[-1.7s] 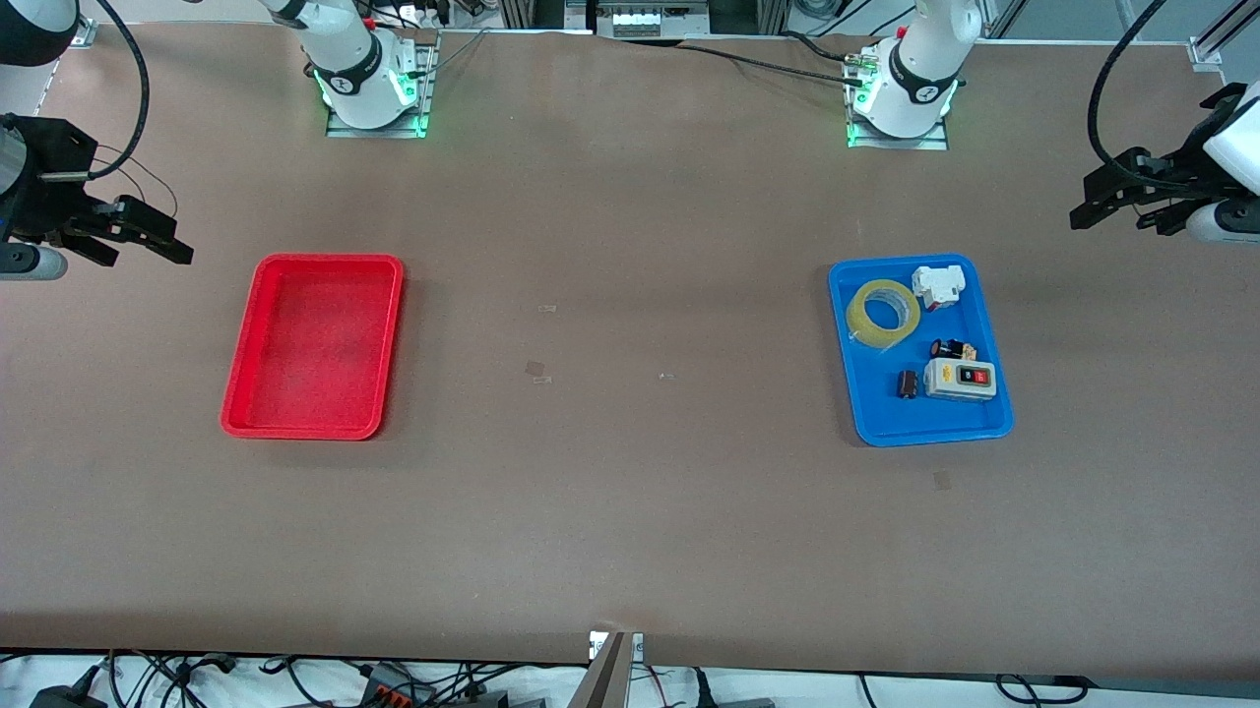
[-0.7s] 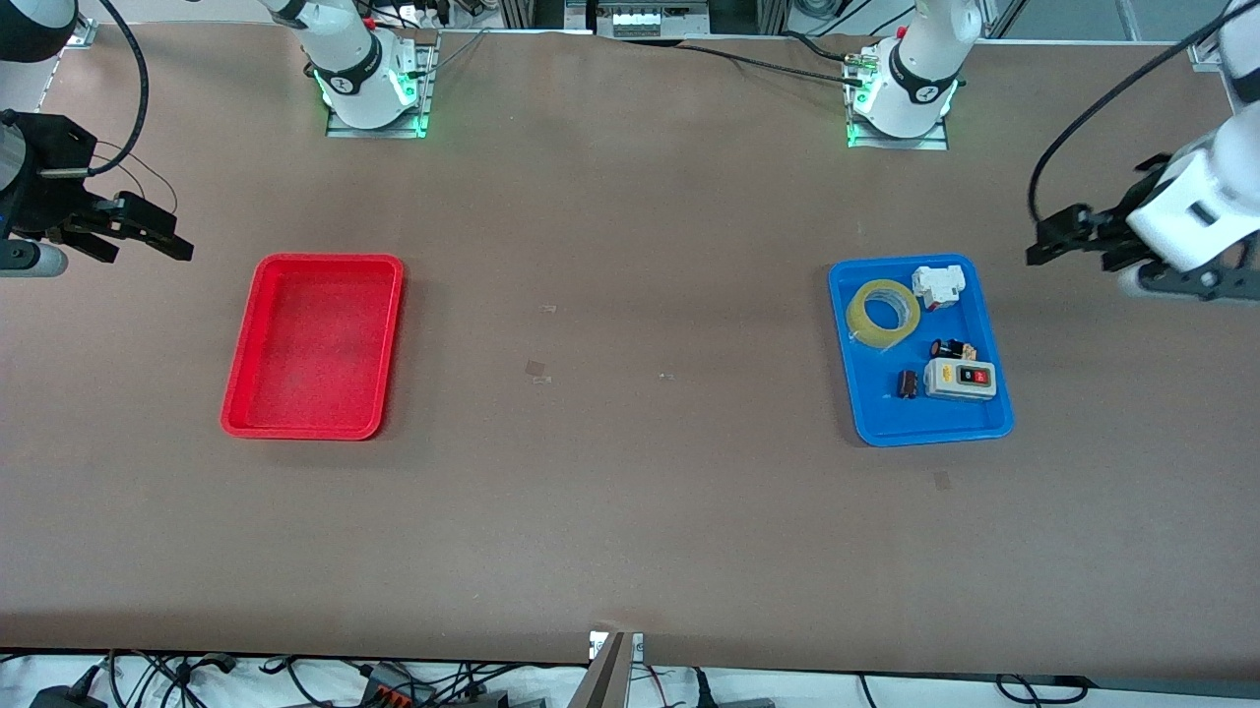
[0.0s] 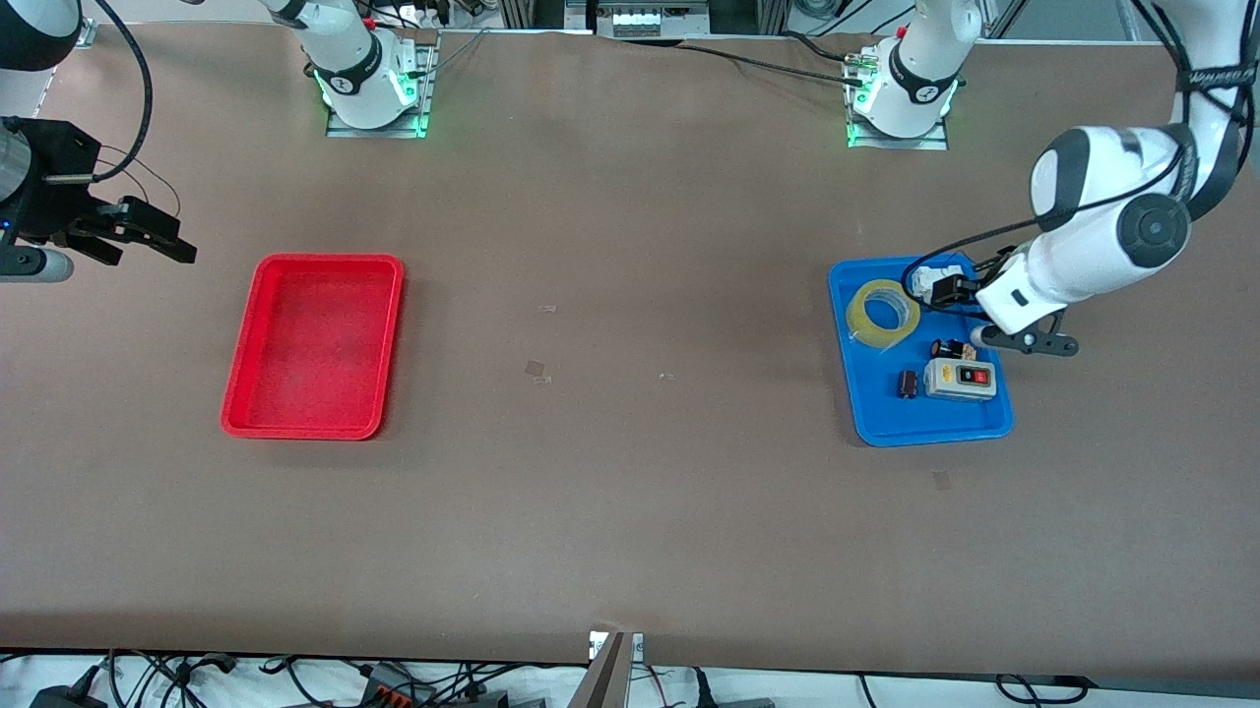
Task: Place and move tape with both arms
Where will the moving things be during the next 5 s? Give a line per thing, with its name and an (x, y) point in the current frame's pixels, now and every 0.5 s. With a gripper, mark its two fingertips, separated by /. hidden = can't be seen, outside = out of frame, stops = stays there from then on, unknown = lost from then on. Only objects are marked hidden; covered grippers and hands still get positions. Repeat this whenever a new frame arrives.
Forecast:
yellow tape roll: (882, 313) (882, 313) (886, 314) (856, 325) (747, 328) (601, 309) (585, 307) stops
robot's left gripper: (937, 303)/(993, 311) (893, 314)/(943, 321) (904, 317)/(917, 318) (914, 324)/(926, 324) (757, 336)/(769, 332) (609, 296)/(620, 292) (599, 318)/(641, 300) (728, 337)/(781, 308) (874, 313)/(935, 291) (1045, 240)/(1122, 250) (1103, 214)/(1193, 230)
robot's right gripper: (115, 260)/(187, 259) (114, 261)/(187, 260) (115, 262)/(187, 261) (113, 261)/(186, 260) (123, 265)/(194, 264) (175, 282)/(243, 276) (229, 292)/(296, 281) (354, 318)/(414, 303) (516, 315)/(569, 308) (537, 314)/(586, 308) (555, 312)/(567, 311)

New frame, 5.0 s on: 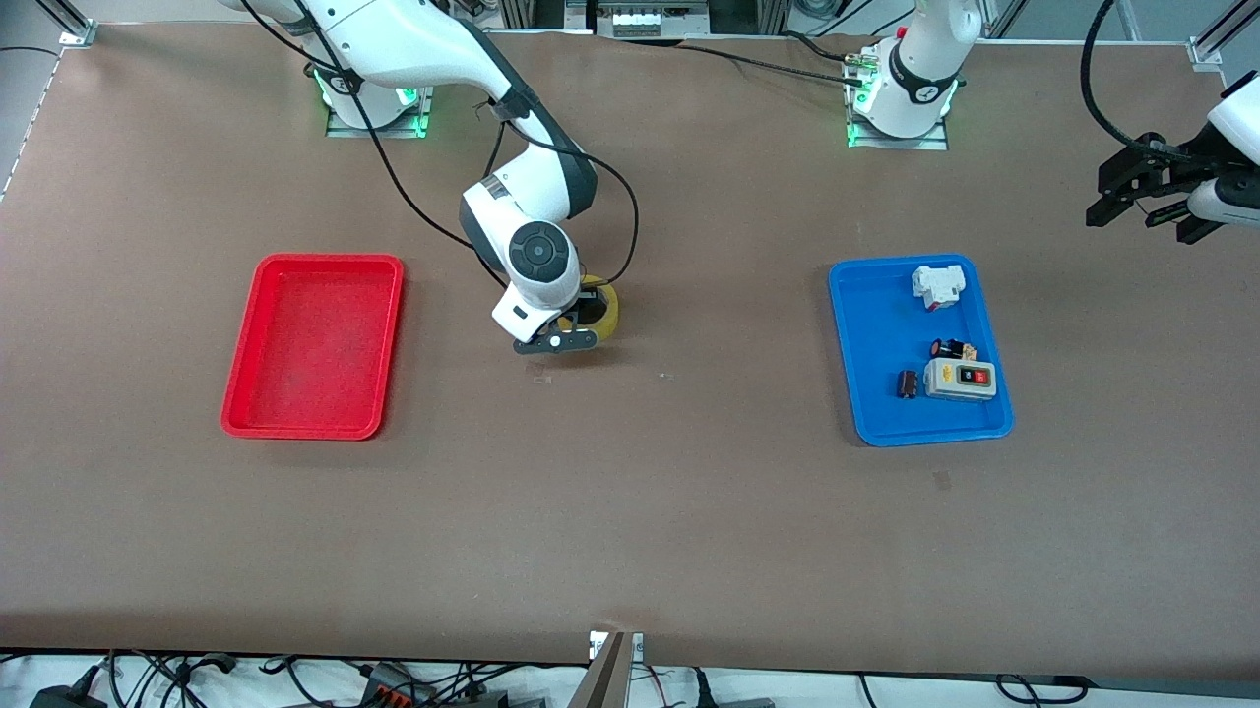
yellow tape roll: (585, 309) (455, 328) (337, 343) (307, 335) (315, 328) stops
robot's left gripper: (1101, 214)/(1192, 230) (1092, 211)/(1178, 224) (1083, 217)/(1165, 224) stops
robot's right gripper: (553, 312)/(568, 311) (488, 321)/(501, 322) (295, 344)/(307, 345) (276, 336)/(288, 336) (272, 336)/(299, 336) (148, 323)/(214, 324) (76, 317)/(155, 318) (94, 333)/(170, 333) (110, 272)/(183, 273) (108, 262)/(182, 262) (108, 258)/(181, 258)

